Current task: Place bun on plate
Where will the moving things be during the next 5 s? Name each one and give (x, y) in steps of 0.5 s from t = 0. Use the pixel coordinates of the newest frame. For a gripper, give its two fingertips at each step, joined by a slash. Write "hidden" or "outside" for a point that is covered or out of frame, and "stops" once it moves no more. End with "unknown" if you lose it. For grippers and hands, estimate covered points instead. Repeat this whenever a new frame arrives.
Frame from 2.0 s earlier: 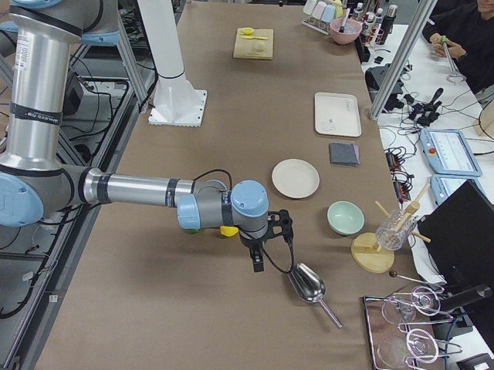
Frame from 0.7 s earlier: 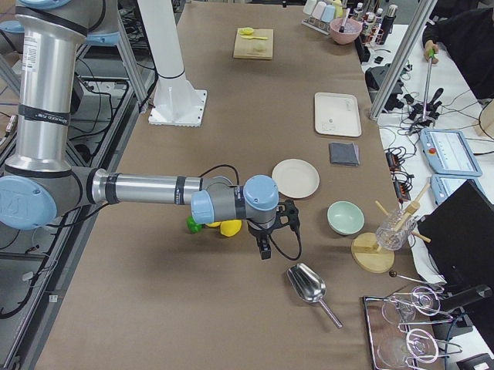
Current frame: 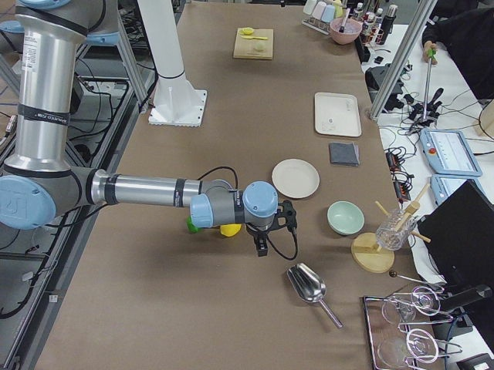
round cream plate: (296, 178) (296, 178) (296, 178) (296, 178) (296, 178) (296, 178) (296, 178) (295, 171) (294, 165) (275, 134) (258, 106)
robot's left gripper: (283, 2)/(281, 7) (280, 3)/(277, 8) (280, 4)/(277, 9) (280, 3)/(278, 9) (281, 3)/(278, 9) (281, 4)/(278, 10) (281, 4)/(278, 10) (281, 5)/(278, 10) (281, 6)/(278, 11) (277, 21)/(277, 25) (268, 29)/(268, 35)
robot's right gripper: (255, 223)/(260, 249) (255, 221)/(260, 247) (266, 210)/(273, 235) (284, 187)/(290, 208) (287, 186)/(296, 205) (296, 183)/(301, 202) (294, 187)/(296, 206) (292, 193)/(293, 205) (293, 187)/(293, 188) (279, 136)/(279, 137) (255, 116)/(255, 117)

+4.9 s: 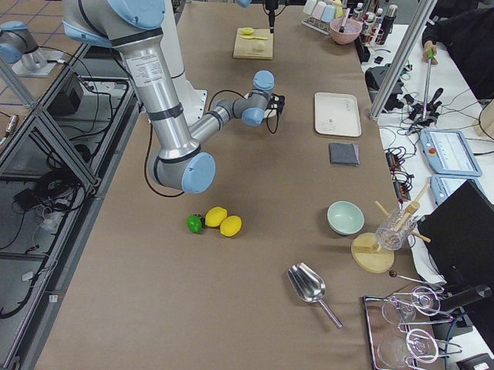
small pale bun: (259, 47) (259, 47) (259, 47) (259, 47) (259, 47) (268, 55) (267, 74) (262, 86) (257, 95) (252, 104) (251, 106)
robot's left gripper: (270, 28)/(270, 33) (261, 34)/(260, 39) (259, 40)/(258, 46) (257, 47)/(257, 50) (259, 48)/(259, 48) (269, 56)/(269, 57) (266, 77)/(266, 78) (254, 98)/(254, 99) (248, 105)/(248, 106) stops
robot's right gripper: (259, 118)/(259, 119) (250, 117)/(250, 118) (252, 111)/(250, 120) (255, 106)/(251, 121) (256, 105)/(251, 121) (267, 112)/(262, 129) (274, 146)/(272, 165) (271, 176)/(271, 197) (269, 184)/(268, 206) (266, 187)/(265, 209) (265, 189)/(263, 211)

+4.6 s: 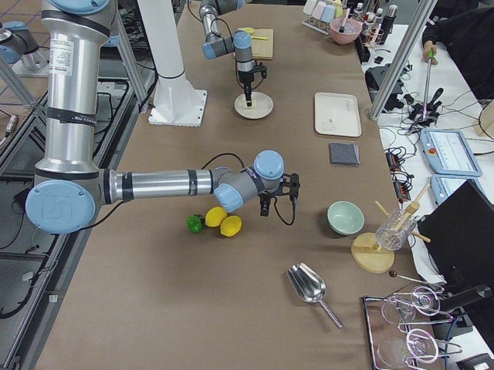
robot's left gripper: (249, 104)/(249, 108) (251, 103)/(251, 108) (255, 97)/(255, 103) (269, 74)/(268, 82) (284, 34)/(279, 41) (274, 13)/(270, 20) (272, 5)/(269, 11) outside/(269, 3) outside stops
robot's right gripper: (266, 188)/(264, 210) (265, 189)/(263, 212) (266, 188)/(264, 211) (269, 195)/(269, 219) (269, 210)/(272, 235) (267, 229)/(270, 256) (265, 235)/(269, 262) stops

